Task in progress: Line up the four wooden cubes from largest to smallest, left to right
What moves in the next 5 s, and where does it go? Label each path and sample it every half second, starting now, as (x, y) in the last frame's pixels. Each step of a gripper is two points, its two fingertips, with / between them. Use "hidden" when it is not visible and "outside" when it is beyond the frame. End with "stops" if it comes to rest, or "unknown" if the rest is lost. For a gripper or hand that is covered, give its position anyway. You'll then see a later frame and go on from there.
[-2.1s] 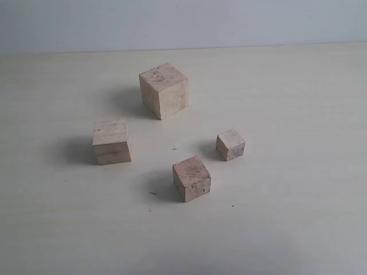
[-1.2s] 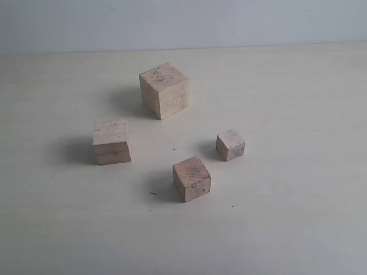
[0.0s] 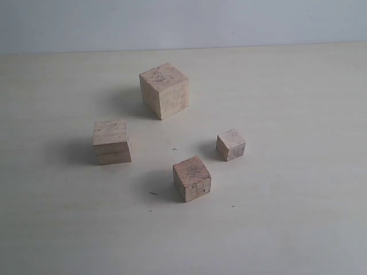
largest wooden cube: (164, 91) (164, 91) (164, 91) (164, 91) (164, 91) (164, 91) (166, 93) (159, 89) (148, 100) (142, 104) (136, 109)
second-largest wooden cube: (112, 142) (112, 142) (112, 142) (112, 142) (112, 142) (112, 142) (112, 142) (112, 142) (110, 142) (107, 142) (104, 142)
robot's right gripper: outside outside (228, 8)/(229, 8) (161, 28)/(198, 12) (142, 81)/(177, 61) (143, 83)/(177, 63) (150, 97)/(178, 81) (155, 84)/(172, 56) (147, 109)/(146, 77) (147, 118)/(145, 88) (135, 121)/(136, 93)

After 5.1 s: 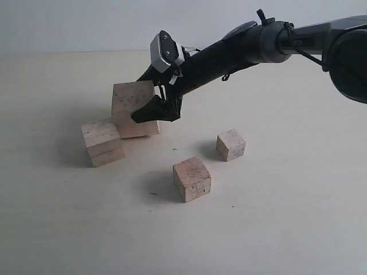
second-largest wooden cube: (103, 142) (103, 142) (102, 142) (100, 143) (100, 143) (100, 143) (100, 143) (100, 143) (100, 143) (97, 144) (91, 108)
robot's right gripper: (133, 118)/(135, 90) (133, 117)/(135, 89) (132, 117)/(136, 90) (130, 120)/(135, 95) (123, 114)/(131, 85) (109, 89)/(114, 59) (78, 141)/(73, 94) (78, 146)/(74, 96) (86, 162)/(87, 116) (86, 156)/(87, 122) (62, 123)/(65, 88)

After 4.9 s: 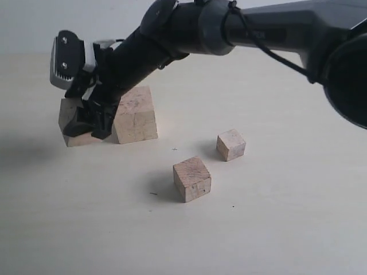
largest wooden cube: (134, 115) (134, 115) (134, 115) (134, 115) (134, 115) (134, 115) (134, 115) (134, 115) (134, 115) (130, 115) (126, 115)
second-largest wooden cube: (80, 121) (135, 56) (185, 68) (180, 93) (176, 113) (172, 116) (172, 116) (172, 116) (170, 116) (166, 118) (162, 121)
robot's right gripper: (68, 137)/(70, 102) (116, 68)/(122, 35) (171, 74)/(176, 46) (166, 103)/(171, 79) (165, 117)/(168, 94) (159, 116)/(164, 89) (200, 75)/(213, 62) (196, 103)/(208, 95) (189, 114)/(201, 108) (182, 116)/(194, 112) (179, 118)/(191, 115)

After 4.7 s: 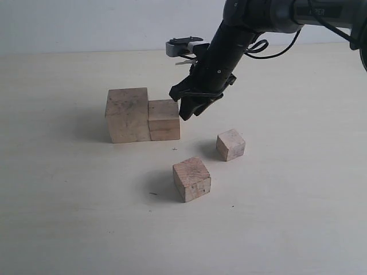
third-largest wooden cube: (192, 179) (192, 179) (192, 179) (192, 179) (192, 179) (192, 179) (192, 179) (191, 180) (191, 180) (192, 179) (211, 157)
robot's right gripper: (182, 118)/(194, 113) (178, 118)/(191, 115) (192, 77)/(197, 75) (193, 72)/(193, 72) (210, 173)/(212, 172) (179, 166)/(198, 158) (166, 191)/(214, 168) (168, 186)/(209, 166) (175, 184)/(205, 169) (177, 195)/(210, 177) (195, 186)/(218, 161)

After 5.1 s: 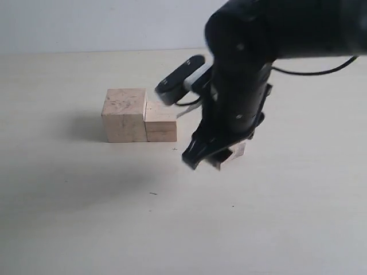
third-largest wooden cube: (219, 147) (260, 91) (238, 66) (220, 87) (202, 108) (194, 115) (192, 121) stops
robot's right gripper: (207, 169)/(230, 145) (260, 103)/(282, 84) (234, 78)/(258, 63) (221, 93)/(232, 69) (209, 120)/(205, 98) (201, 128)/(199, 107) (196, 130)/(196, 104) (193, 126)/(197, 99) (213, 95)/(224, 79) (213, 115)/(225, 103) (206, 119)/(219, 109)

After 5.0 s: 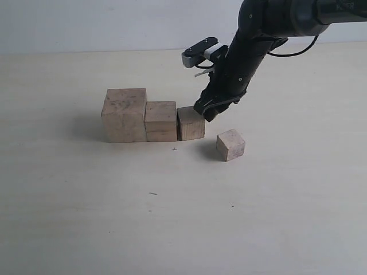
smallest wooden cube: (231, 145) (231, 145) (231, 145) (231, 145) (231, 145) (231, 145) (231, 145) (231, 145) (234, 139) (236, 106) (225, 118)
robot's right gripper: (206, 119)/(219, 109) (206, 122)/(219, 113) (203, 122)/(216, 113) (215, 105)/(228, 97) (240, 119)/(240, 119) (226, 139)/(251, 136) (216, 142)/(250, 139) (217, 147)/(250, 143) (228, 147)/(248, 142) (242, 112)/(249, 96) (233, 126)/(234, 110)

